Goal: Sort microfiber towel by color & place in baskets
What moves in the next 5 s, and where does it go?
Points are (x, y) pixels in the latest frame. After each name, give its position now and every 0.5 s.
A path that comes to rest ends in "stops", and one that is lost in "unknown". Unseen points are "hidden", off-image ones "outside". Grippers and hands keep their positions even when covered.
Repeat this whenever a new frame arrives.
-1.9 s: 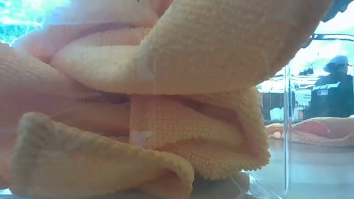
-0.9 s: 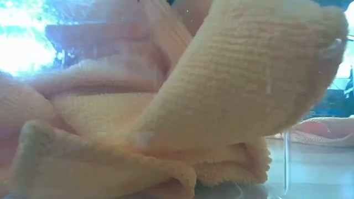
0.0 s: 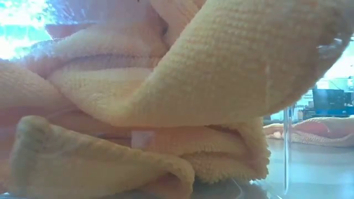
peach microfiber towel: (314, 132) (314, 132) (314, 132) (314, 132) (314, 132) (313, 132) (307, 130) (288, 127) (241, 119) hidden hidden

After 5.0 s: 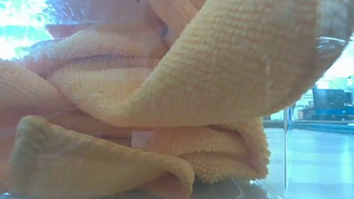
peach microfiber towel: hidden (207, 19) (207, 22) (207, 7) stops
peach microfiber towel: (191, 65) (202, 105) (202, 105) (199, 90) stops

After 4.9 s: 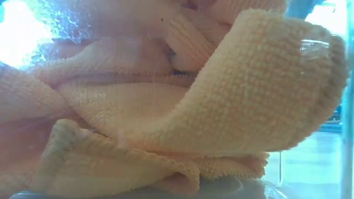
peach microfiber towel: (207, 7) (207, 7) (207, 7) (217, 18) (221, 22) (221, 21) stops
peach microfiber towel: (199, 90) (199, 90) (199, 90) (202, 104) (203, 109) stops

